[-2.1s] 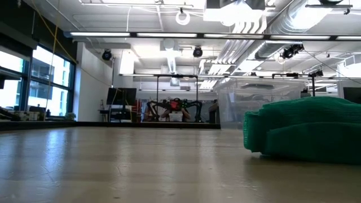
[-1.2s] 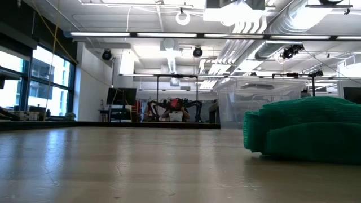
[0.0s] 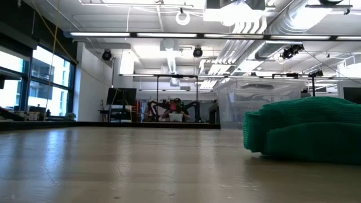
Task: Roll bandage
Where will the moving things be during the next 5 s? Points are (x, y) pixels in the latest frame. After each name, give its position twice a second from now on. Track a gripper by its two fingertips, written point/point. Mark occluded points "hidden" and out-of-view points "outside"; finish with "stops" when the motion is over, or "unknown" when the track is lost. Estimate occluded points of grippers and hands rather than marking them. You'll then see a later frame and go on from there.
left gripper: (171, 104)/(171, 107) (171, 105)/(171, 107) (171, 105)/(171, 107) (171, 104)/(171, 107) (171, 104)/(171, 106) (171, 103)/(171, 105) (170, 105)/(170, 107) (170, 111)/(168, 112) stops

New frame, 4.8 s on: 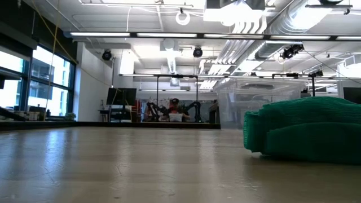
right gripper: (177, 110)/(177, 112) (180, 112)/(182, 114) (182, 114)/(184, 115) (183, 115)/(185, 116) stops

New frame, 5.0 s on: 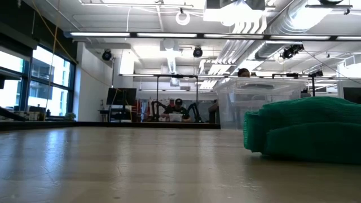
left gripper: (171, 109)/(170, 111) (171, 110)/(170, 112) (170, 111)/(169, 113) (170, 112)/(169, 113) (170, 112)/(169, 113) (170, 113)/(168, 114) (169, 115)/(167, 116) stops

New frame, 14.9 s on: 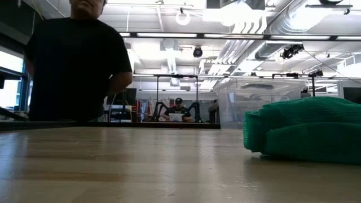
right gripper: (183, 114)/(185, 116) (183, 116)/(186, 117) (183, 116)/(185, 117) (183, 116)/(185, 118) (182, 117)/(184, 118) (182, 117)/(184, 118) (181, 113)/(182, 115) (179, 111)/(180, 113) stops

